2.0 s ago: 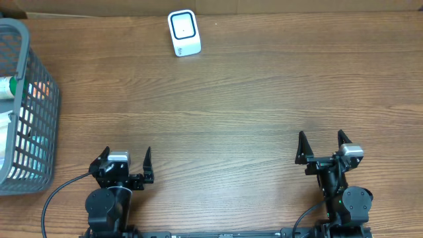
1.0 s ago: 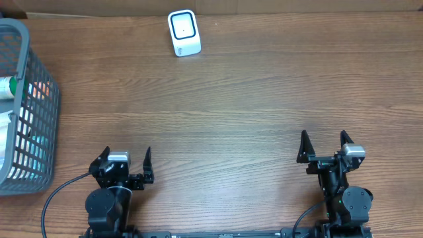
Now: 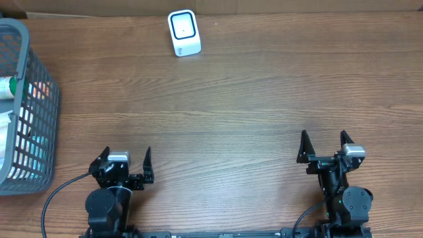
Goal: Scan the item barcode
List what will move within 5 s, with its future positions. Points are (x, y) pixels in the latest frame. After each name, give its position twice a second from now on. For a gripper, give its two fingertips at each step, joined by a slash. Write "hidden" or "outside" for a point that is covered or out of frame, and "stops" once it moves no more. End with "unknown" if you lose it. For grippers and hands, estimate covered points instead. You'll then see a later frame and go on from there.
robot's left gripper: (110, 148)/(145, 148) (110, 148)/(145, 148) (107, 145)/(143, 144) (95, 121)/(135, 119) (101, 93)/(141, 92) (101, 52)/(141, 50) outside outside outside/(17, 121) (7, 146)/(38, 127) outside/(30, 132)

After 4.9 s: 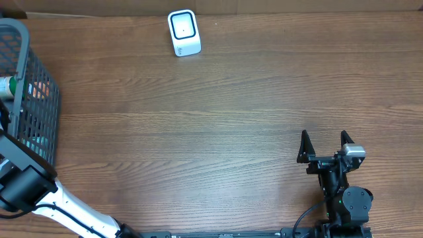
white plastic pouch: (9, 140) (9, 140) (9, 140) (9, 140) (9, 140) (9, 140) (9, 138) (10, 136) (13, 136) (14, 136) (19, 137)
robot's left gripper: (1, 150)/(32, 132) outside/(24, 129) (12, 139)/(15, 137) outside outside outside/(6, 122) outside/(7, 132) outside/(11, 137) (3, 145)/(3, 145) outside outside/(17, 127)

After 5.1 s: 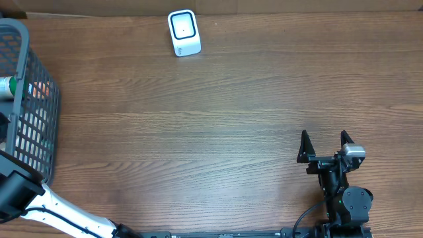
white plastic pouch: (20, 138) (24, 140) (22, 138) (24, 138) (25, 139) (24, 137) (20, 128) (16, 119) stops
robot's left gripper: (4, 138)/(15, 130) (7, 131)/(7, 131) outside (1, 148)/(25, 126) (6, 149)/(26, 131) (21, 143)/(21, 142) outside outside outside/(15, 118) (5, 147)/(27, 126) (13, 141)/(23, 132)

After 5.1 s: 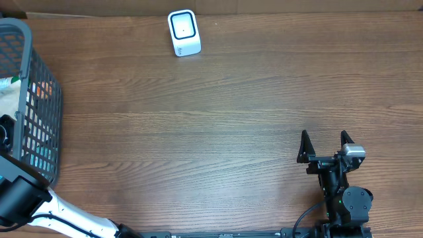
white plastic pouch: (15, 118) (15, 117) (15, 116) (15, 118) (15, 120) hidden hidden hidden (78, 28) (182, 55) (206, 103)
robot's left gripper: (14, 142)/(24, 133) outside outside (15, 131)/(35, 106) (20, 145)/(44, 122) (26, 138)/(29, 136) (15, 126)/(18, 123) outside (87, 11)/(91, 10) (196, 84)/(199, 84) (203, 128)/(206, 129)

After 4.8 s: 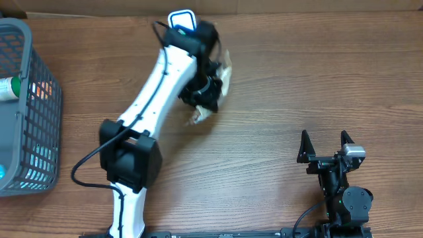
white plastic pouch: (211, 89) (201, 120) stops
teal packet: (38, 165) (38, 165) (38, 165) hidden (38, 165) (38, 165) (38, 165) (38, 165) (30, 156) (7, 116) (50, 90)
robot's left gripper: (208, 111)/(211, 111) (191, 130)/(208, 135) (188, 119)/(214, 126) (102, 75)/(145, 67) outside outside/(14, 136) (23, 174)/(42, 149) (38, 164)/(44, 157) (38, 156)/(39, 155) outside (71, 66)/(71, 66)

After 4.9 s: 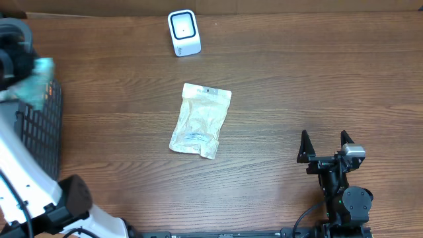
teal packet: (32, 83) (121, 117) (159, 135) stops
robot's left gripper: (38, 62)/(38, 62) (152, 105)/(153, 105) (147, 130)/(172, 117) (133, 99)/(164, 85) (59, 91)/(95, 68) outside/(5, 96) outside outside/(5, 132) outside outside/(3, 156) outside/(8, 168)

